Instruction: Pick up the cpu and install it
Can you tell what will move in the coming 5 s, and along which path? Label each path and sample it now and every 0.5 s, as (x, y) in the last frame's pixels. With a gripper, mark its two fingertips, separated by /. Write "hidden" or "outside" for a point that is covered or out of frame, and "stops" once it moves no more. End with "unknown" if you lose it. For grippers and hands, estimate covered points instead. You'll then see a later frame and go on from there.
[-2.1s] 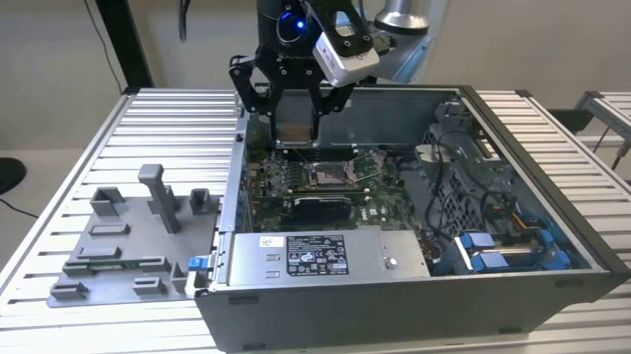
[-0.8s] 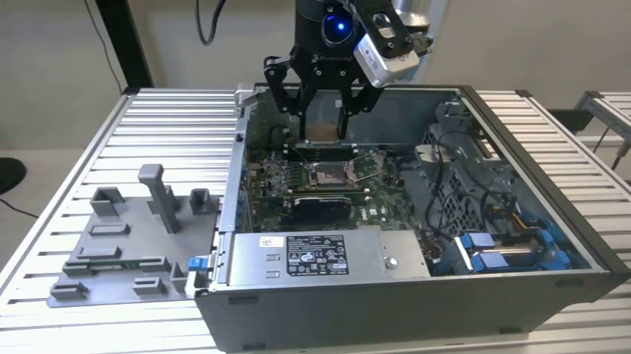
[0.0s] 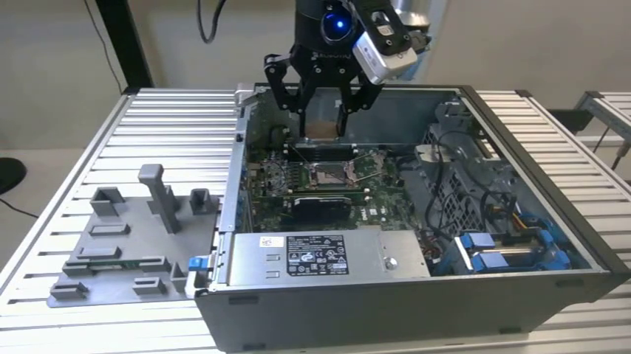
square CPU chip: (321, 131) (320, 122) (318, 114) (318, 107) (317, 103) (317, 101) stops
gripper: (322, 135)/(322, 135) (320, 126)/(320, 126) (318, 116)/(318, 116) (317, 109)/(317, 109) (317, 103)/(317, 103) stops

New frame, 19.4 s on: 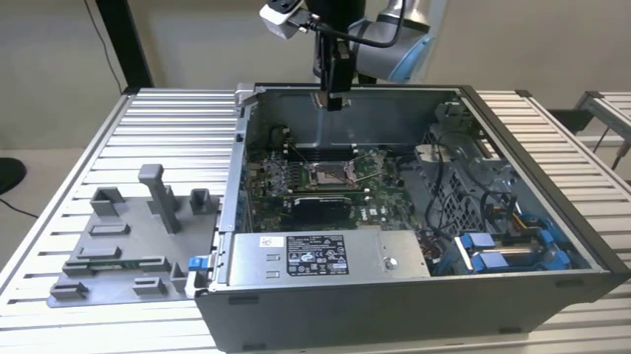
square CPU chip: (328, 98) (330, 99) (332, 100) (333, 101) (335, 102) (336, 103) stops

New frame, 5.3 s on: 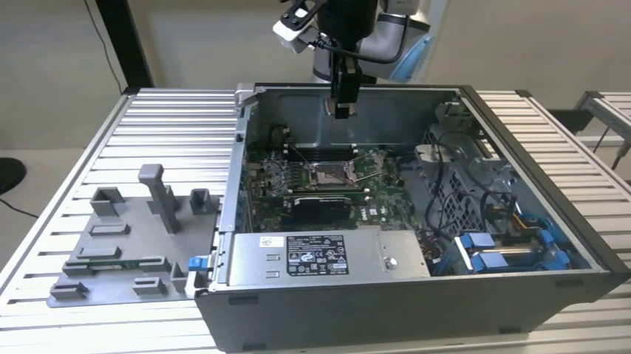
square CPU chip: (340, 107) (340, 107) (339, 107) (339, 107) (338, 106) (339, 108) (341, 110) (343, 113) (343, 118) (343, 123) (342, 126)
gripper: (339, 110)/(339, 110) (339, 110)/(339, 110) (339, 110)/(339, 110) (338, 110)/(338, 110) (338, 110)/(338, 110) (337, 109)/(337, 109) (341, 111)/(341, 111) (342, 116)/(342, 116) (341, 120)/(341, 120) (341, 124)/(341, 124) (340, 128)/(340, 128)

